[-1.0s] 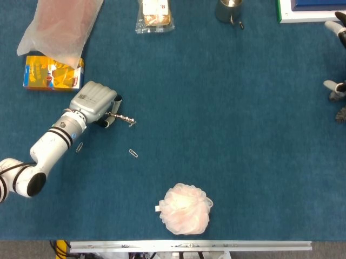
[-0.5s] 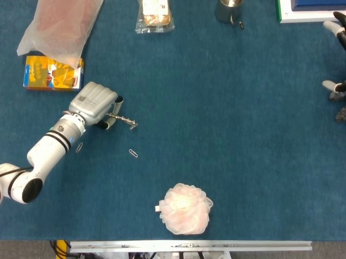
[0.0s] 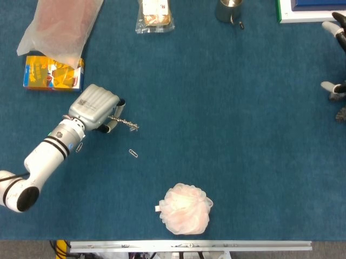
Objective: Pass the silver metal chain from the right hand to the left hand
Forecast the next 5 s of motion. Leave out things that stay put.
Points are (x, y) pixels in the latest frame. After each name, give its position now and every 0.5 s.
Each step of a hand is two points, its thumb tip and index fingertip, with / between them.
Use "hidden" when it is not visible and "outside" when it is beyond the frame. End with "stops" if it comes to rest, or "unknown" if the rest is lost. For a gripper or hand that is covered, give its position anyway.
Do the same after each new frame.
silver metal bead chain: (124, 122) (118, 127) (121, 141) (122, 147) (108, 143) (92, 141) (77, 144) (70, 145) (68, 142) (50, 133) (38, 125)
silver paper clip: (134, 153) (134, 153) (134, 153) (135, 154) (120, 148) (104, 146) (88, 148) (82, 150) (79, 147) (61, 140) (48, 135)
silver paper clip: (79, 147) (79, 147) hidden hidden hidden hidden (79, 147) (79, 147) (77, 147) (59, 141) (46, 136)
left robot hand: (116, 120)/(117, 117) (109, 126)/(110, 122) (112, 140)/(114, 137) (114, 146)/(115, 142) (102, 142)/(103, 138) (87, 141)/(88, 137) (71, 144)/(72, 140) (65, 145)/(65, 142) (63, 142)/(63, 139) (45, 133)/(45, 129) (21, 127)/(20, 103)
right robot hand: (322, 84)/(323, 24) (323, 86)/(324, 26) (329, 85)/(332, 24) (332, 86)/(335, 24) (330, 86)/(333, 25) (328, 88)/(330, 27) (326, 89)/(327, 28) (325, 90)/(326, 30) (324, 90)/(325, 30) (324, 88)/(324, 28) (330, 89)/(332, 28)

